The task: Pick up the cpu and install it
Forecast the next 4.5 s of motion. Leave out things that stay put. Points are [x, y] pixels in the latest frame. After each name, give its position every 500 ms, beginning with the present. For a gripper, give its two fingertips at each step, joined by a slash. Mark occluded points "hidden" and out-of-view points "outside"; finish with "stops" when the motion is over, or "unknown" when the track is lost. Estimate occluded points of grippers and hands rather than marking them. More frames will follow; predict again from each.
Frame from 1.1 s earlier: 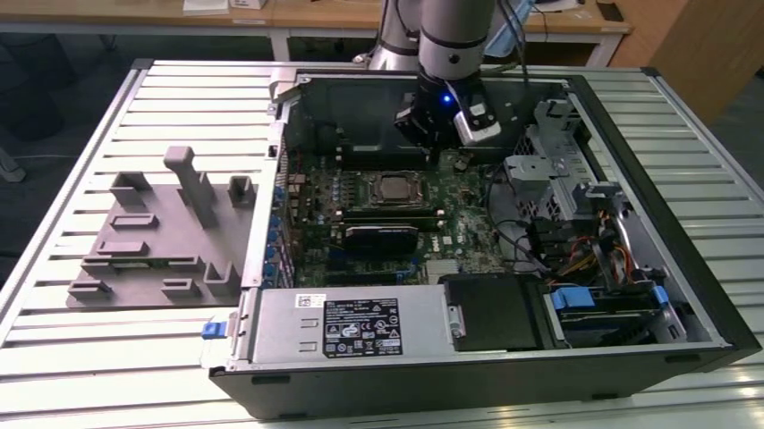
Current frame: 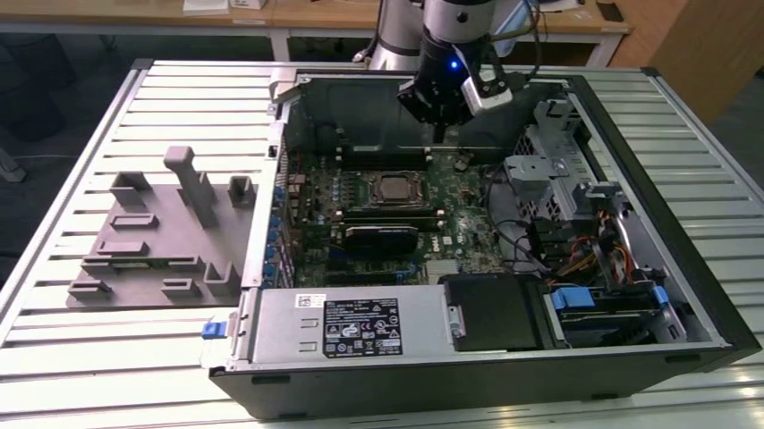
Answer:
gripper: [438, 138]/[438, 138] [441, 127]/[441, 127] [442, 123]/[442, 123] [442, 122]/[442, 122] [442, 122]/[442, 122] [442, 122]/[442, 122] [440, 125]/[440, 125] [437, 129]/[437, 129] [434, 134]/[433, 134] [432, 136]/[431, 136]

